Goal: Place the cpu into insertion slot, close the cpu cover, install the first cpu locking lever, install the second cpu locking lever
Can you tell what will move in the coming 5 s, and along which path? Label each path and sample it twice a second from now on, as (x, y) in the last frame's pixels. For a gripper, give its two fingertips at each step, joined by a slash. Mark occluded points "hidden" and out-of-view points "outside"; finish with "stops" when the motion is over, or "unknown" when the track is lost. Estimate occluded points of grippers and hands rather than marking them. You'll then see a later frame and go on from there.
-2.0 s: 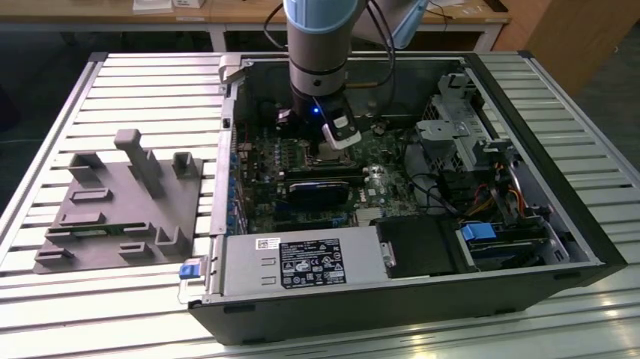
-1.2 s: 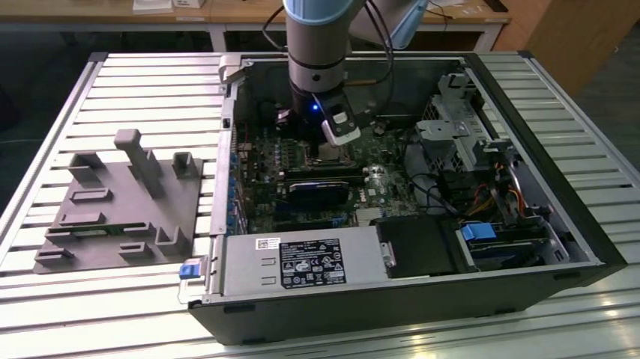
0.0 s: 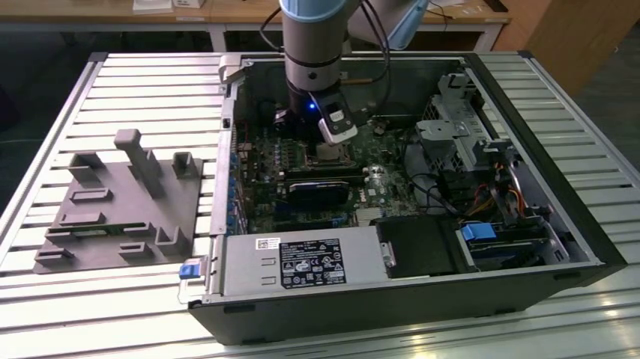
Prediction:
gripper: (313, 151)/(313, 151) (313, 152)/(313, 152) (314, 152)/(314, 152) (315, 152)/(315, 152) (316, 152)/(316, 152) (317, 150)/(316, 150) (317, 148)/(317, 148) (319, 147)/(318, 147) (326, 146)/(325, 146) (328, 143)/(328, 143) (329, 133)/(329, 133)

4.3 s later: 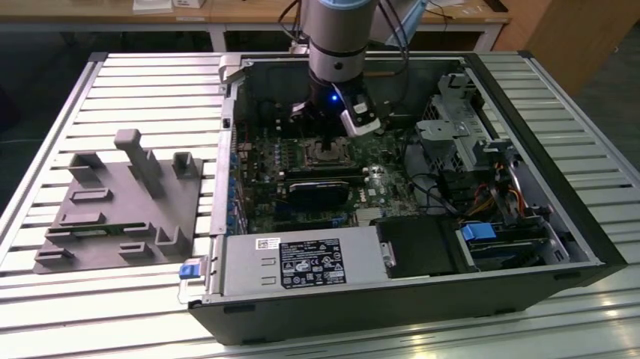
gripper: (328, 146)/(328, 146) (329, 136)/(329, 136) (329, 130)/(329, 130) (329, 128)/(329, 128) (329, 128)/(329, 128) (329, 128)/(329, 128) (326, 128)/(325, 128) (320, 129)/(320, 129) (314, 129)/(314, 129) (307, 129)/(307, 129) (299, 129)/(299, 129)

